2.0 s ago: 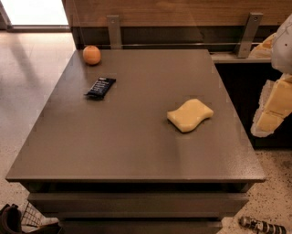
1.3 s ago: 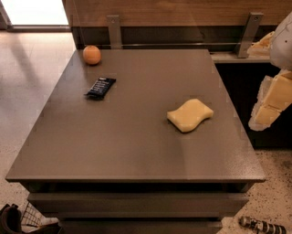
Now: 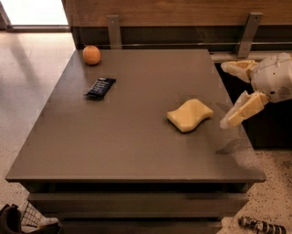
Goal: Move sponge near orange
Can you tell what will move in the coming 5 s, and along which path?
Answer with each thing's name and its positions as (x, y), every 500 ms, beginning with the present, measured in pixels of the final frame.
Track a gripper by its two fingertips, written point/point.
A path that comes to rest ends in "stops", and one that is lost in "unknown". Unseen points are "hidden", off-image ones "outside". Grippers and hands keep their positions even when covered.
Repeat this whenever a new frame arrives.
robot gripper with yellow fingers: (222, 126)/(222, 66) (220, 127)/(223, 67) (220, 128)/(223, 69) (211, 128)/(211, 77) (205, 132)/(205, 84) (200, 134)/(197, 91) (195, 136)/(189, 100) (192, 132)/(188, 102) (192, 131)/(188, 103) (192, 130)/(189, 102) (195, 125)/(192, 98)

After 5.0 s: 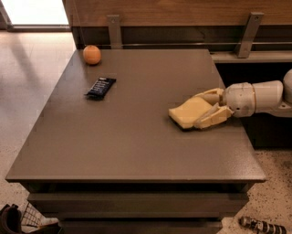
yellow sponge: (192, 112) (193, 91) (194, 70) (185, 58) (157, 62) (154, 61) (149, 56) (147, 52) (140, 54) (136, 56) (134, 57)
robot gripper with yellow fingers: (195, 125)/(192, 98) (195, 102)/(195, 80) (195, 79)/(197, 61) (185, 65)/(190, 50) (156, 70)/(162, 54) (151, 69)/(158, 54) (145, 64)/(154, 49) (142, 58)/(151, 46) (136, 59)/(144, 48) (132, 62)/(140, 50) (130, 63)/(138, 51)

